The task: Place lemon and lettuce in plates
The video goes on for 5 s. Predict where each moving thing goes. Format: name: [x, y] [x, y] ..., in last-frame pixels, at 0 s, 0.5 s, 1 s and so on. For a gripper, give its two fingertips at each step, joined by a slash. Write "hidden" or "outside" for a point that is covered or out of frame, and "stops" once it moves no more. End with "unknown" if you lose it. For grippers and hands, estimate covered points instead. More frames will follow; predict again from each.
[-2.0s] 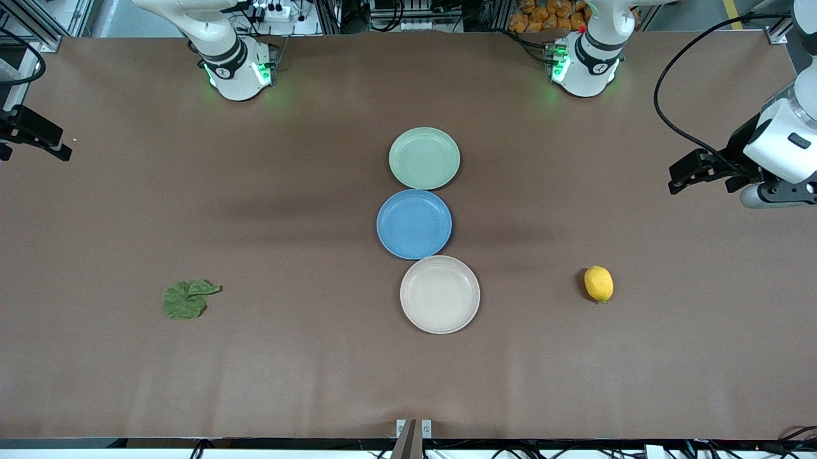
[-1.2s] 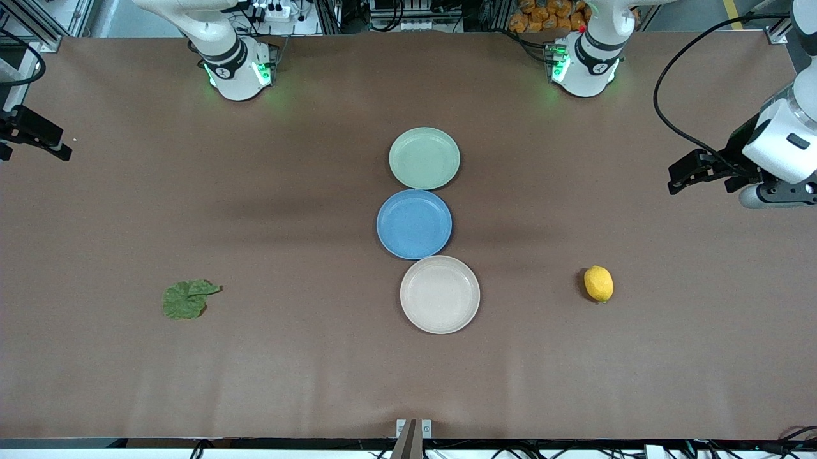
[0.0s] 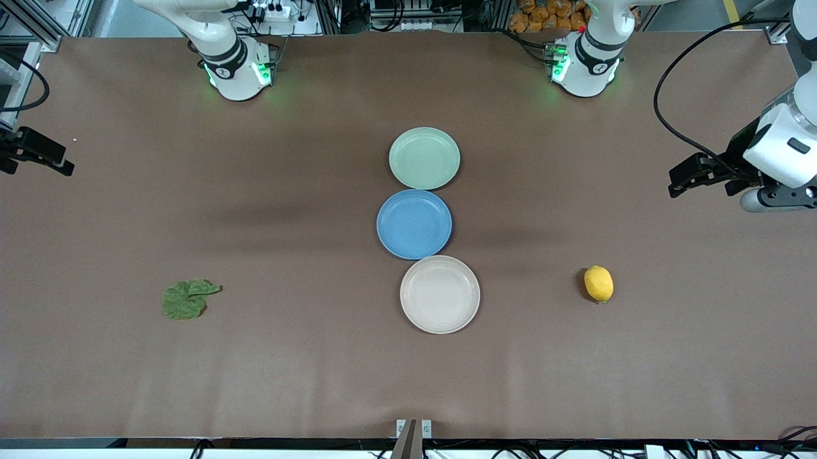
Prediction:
robot's left gripper: [673, 193]/[724, 191] [672, 199]/[723, 197] [658, 220]/[705, 217] [630, 243]/[671, 240] [608, 265]/[644, 262] [595, 279]/[629, 276] [585, 288]/[617, 285] [580, 287]/[611, 285] [579, 288]/[611, 286] [584, 289]/[604, 288] [587, 291]/[608, 290]
robot's right gripper: [19, 170]/[71, 171] [48, 204]/[96, 206] [81, 246]/[124, 248] [120, 271]/[158, 273] [141, 286]/[176, 286] [147, 294]/[181, 294] [159, 295]/[189, 293] [149, 295]/[179, 292] [152, 294]/[181, 291] [165, 296]/[193, 293] [177, 300]/[206, 297]

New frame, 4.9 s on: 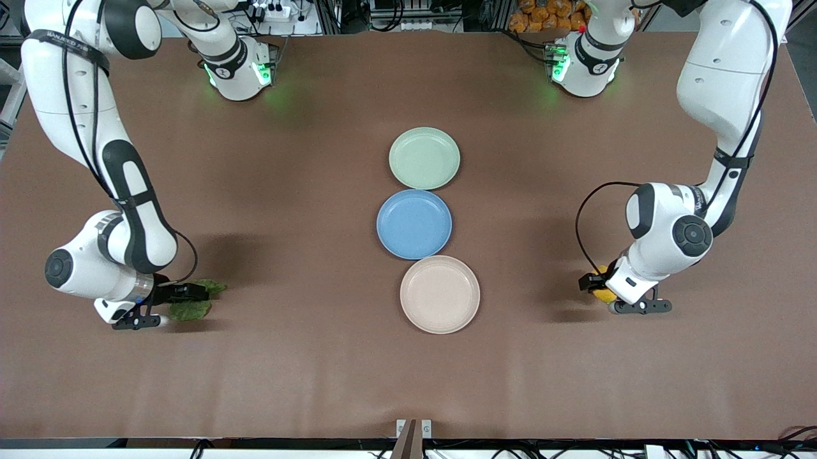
yellow lemon: [603, 286] [598, 286] [554, 279] [516, 282] [478, 284] [449, 286] stops
green lettuce leaf: [193, 300] [195, 300] [195, 301] [197, 289] [198, 278] [206, 266] [233, 252] [274, 229] [315, 207] [348, 190] [370, 174]
robot's left gripper: [587, 291]/[607, 290] [582, 290]/[605, 291] [540, 284]/[563, 287] [476, 278]/[498, 279] [448, 289]/[469, 290] [436, 290]/[456, 291] [435, 291]/[456, 292] [436, 298]/[469, 299] [477, 295]/[513, 295] [545, 287]/[582, 292] [590, 282]/[627, 285]
robot's right gripper: [176, 300]/[205, 297] [181, 300]/[207, 297] [193, 299]/[196, 299] [187, 297]/[188, 296] [197, 285]/[198, 285] [204, 261]/[205, 261] [233, 248]/[234, 248] [274, 228]/[276, 229] [317, 201]/[319, 202] [351, 184]/[353, 184] [374, 174]/[376, 175]

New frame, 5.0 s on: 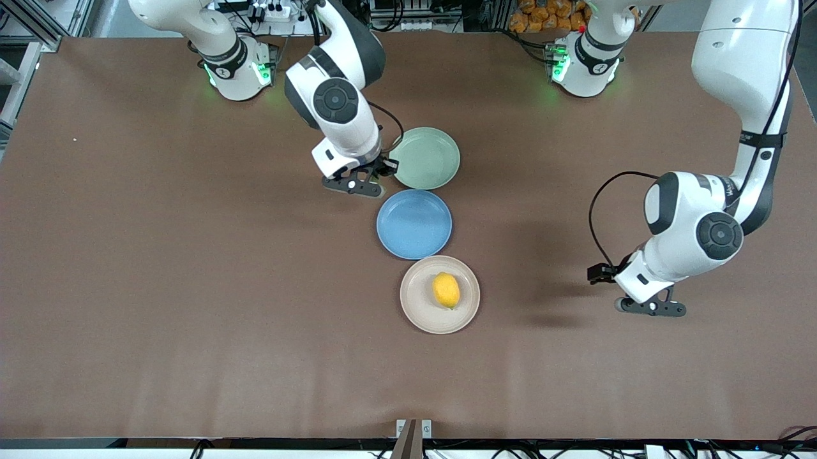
green lettuce leaf: [371, 172] [387, 172] [411, 159] [427, 159] [417, 160] [407, 162] stops
robot's left gripper: [593, 281]/[630, 285] [630, 270]/[671, 274] [659, 248]/[705, 250] [674, 214]/[724, 217] [681, 197]/[733, 201] [680, 193]/[734, 198] [681, 193]/[735, 197] [682, 193]/[735, 198] stops
robot's right gripper: [376, 174]/[378, 174] [388, 175]/[389, 175] [407, 160]/[408, 161] [417, 158]/[424, 161] [404, 157]/[434, 167] [368, 195]/[401, 208] [301, 239]/[333, 253] [231, 261]/[264, 276] [193, 263]/[226, 274] [194, 232]/[230, 237] [164, 226]/[205, 226]

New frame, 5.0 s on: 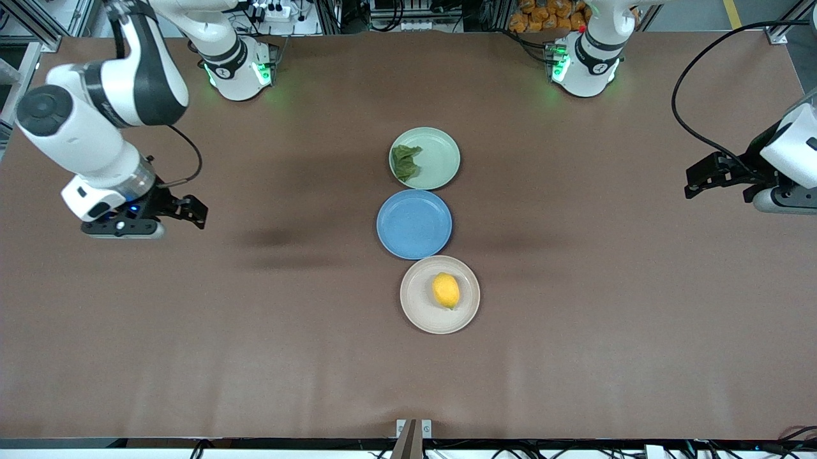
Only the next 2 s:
robot's right gripper: [160, 225]/[201, 225] [101, 208]/[149, 206] [31, 172]/[89, 169] [32, 169]/[89, 166] [32, 165]/[89, 163]

